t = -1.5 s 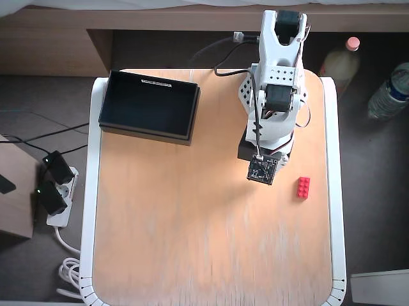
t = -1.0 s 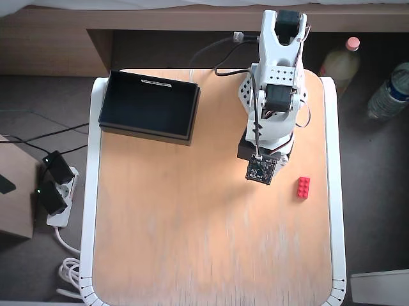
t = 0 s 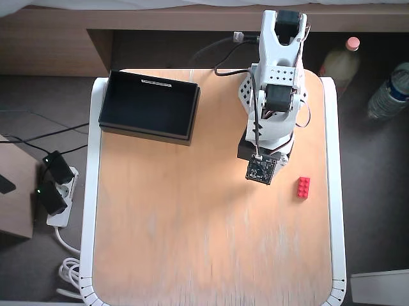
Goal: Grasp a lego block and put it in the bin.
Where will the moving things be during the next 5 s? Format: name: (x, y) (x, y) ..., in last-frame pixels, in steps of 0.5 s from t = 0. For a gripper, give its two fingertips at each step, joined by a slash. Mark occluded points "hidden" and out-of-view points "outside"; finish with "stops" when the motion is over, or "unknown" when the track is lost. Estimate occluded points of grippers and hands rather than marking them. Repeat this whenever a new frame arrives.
white robot gripper: (259, 170)/(267, 171) (257, 169)/(268, 172) (255, 168)/(270, 172) (253, 168)/(272, 172) (261, 166)/(280, 170) (270, 168)/(291, 172) (278, 170)/(299, 174) (286, 173)/(307, 176) (290, 178)/(311, 181) (291, 184)/(311, 187) (292, 186)/(311, 189)

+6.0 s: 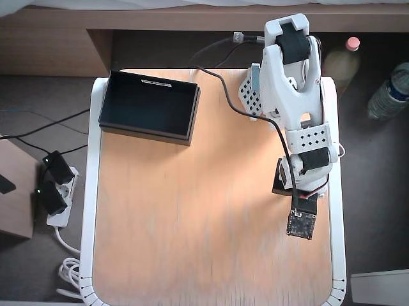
white robot gripper: (298, 187)/(310, 189) (297, 184)/(309, 187) (295, 181)/(308, 184) (277, 176)/(289, 180) (232, 165)/(243, 172) (188, 132)/(195, 143) (171, 111)/(174, 124) (160, 102)/(163, 114) (154, 99)/(156, 111) (152, 94)/(155, 112) (146, 100)/(150, 119)

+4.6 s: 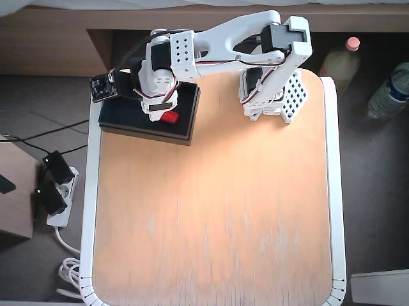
white robot gripper: (151, 92)/(155, 112) (145, 102)/(149, 121) (150, 142)/(158, 161) (189, 149)/(197, 162) (227, 156)/(236, 163) (259, 162)/(268, 165) (260, 165)/(268, 167) (260, 168)/(268, 170) stops

